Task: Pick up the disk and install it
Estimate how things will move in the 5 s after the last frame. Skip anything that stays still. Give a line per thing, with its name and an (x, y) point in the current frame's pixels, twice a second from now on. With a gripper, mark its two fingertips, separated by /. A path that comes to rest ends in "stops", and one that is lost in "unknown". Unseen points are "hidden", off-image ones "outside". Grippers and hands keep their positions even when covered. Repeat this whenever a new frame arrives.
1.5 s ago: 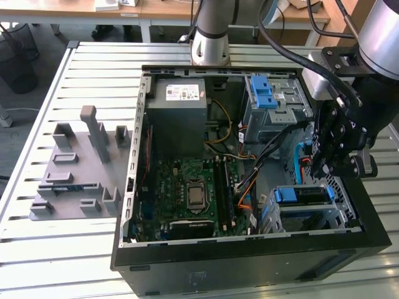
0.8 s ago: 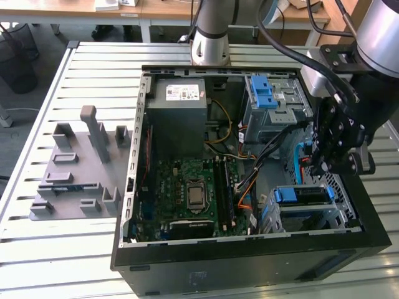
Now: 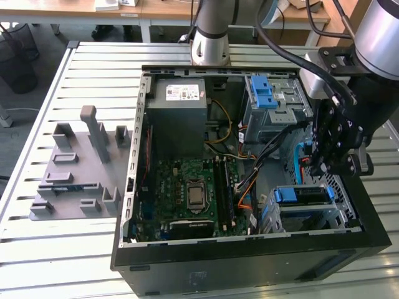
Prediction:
black robot gripper: (313, 176)/(309, 171) (313, 175)/(309, 170) (312, 175)/(309, 170) (313, 177)/(309, 172) (313, 180)/(309, 175) (313, 184)/(310, 179) (313, 187)/(310, 182) (313, 188)/(309, 183) stops

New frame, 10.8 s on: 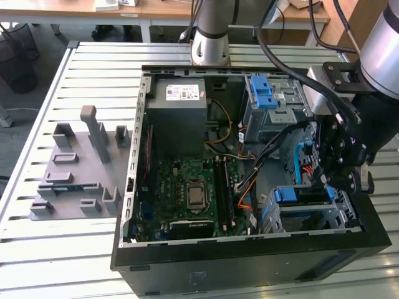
black robot gripper: (314, 186)/(310, 178) (312, 186)/(307, 178) (313, 183)/(308, 175) (315, 179)/(311, 171) (313, 177)/(308, 170) (314, 174)/(309, 167) (315, 168)/(310, 161) (314, 162)/(310, 154) (312, 156)/(308, 149) (310, 153)/(305, 145) (309, 150)/(304, 143)

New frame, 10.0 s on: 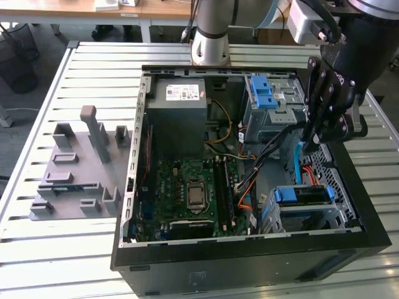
black robot gripper: (307, 152)/(302, 145) (306, 152)/(303, 145) (306, 151)/(303, 146) (306, 152)/(303, 147) (305, 153)/(302, 148) (305, 154)/(301, 149) (304, 155)/(301, 150) (303, 156)/(300, 151) (303, 158)/(299, 153) (302, 162)/(299, 157) (302, 167)/(299, 162)

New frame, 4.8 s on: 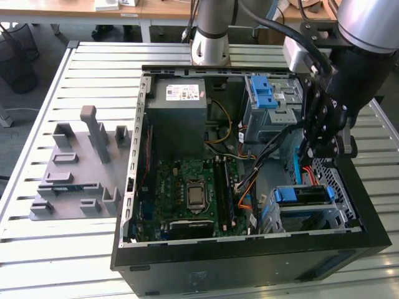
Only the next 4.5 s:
black robot gripper: (302, 164)/(299, 159) (302, 170)/(299, 165) (302, 174)/(298, 169) (301, 177)/(298, 172) (301, 180)/(298, 175) (302, 183)/(299, 178) (302, 183)/(299, 178) (302, 184)/(299, 179) stops

